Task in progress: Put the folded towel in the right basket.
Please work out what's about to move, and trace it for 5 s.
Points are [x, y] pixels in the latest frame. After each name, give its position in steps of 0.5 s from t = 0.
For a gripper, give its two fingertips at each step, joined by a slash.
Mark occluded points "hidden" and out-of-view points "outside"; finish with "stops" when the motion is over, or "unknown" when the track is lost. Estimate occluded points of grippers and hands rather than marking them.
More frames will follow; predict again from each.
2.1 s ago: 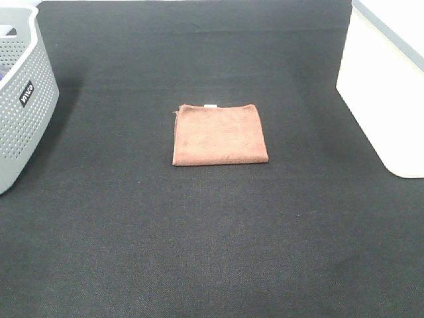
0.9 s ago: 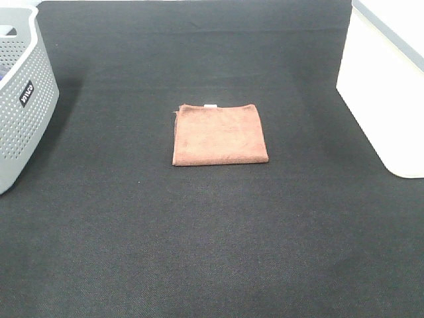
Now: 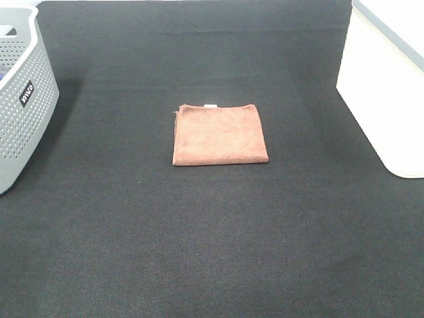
black robot gripper: outside outside outside outside outside outside outside [265, 70]/[307, 78] [249, 98]/[286, 104] [237, 120]/[269, 126] [239, 125]/[267, 129]

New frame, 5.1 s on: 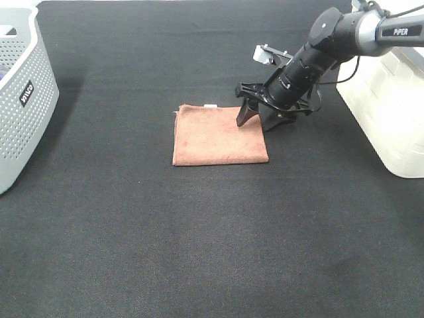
folded orange towel: [220, 135] [220, 135] [236, 114] [290, 85] [348, 56] [406, 27] hidden hidden hidden hidden hidden
black robot gripper: [239, 126]/[267, 130] [241, 131]/[246, 131] [247, 89]/[250, 88] outside outside outside outside outside outside outside outside

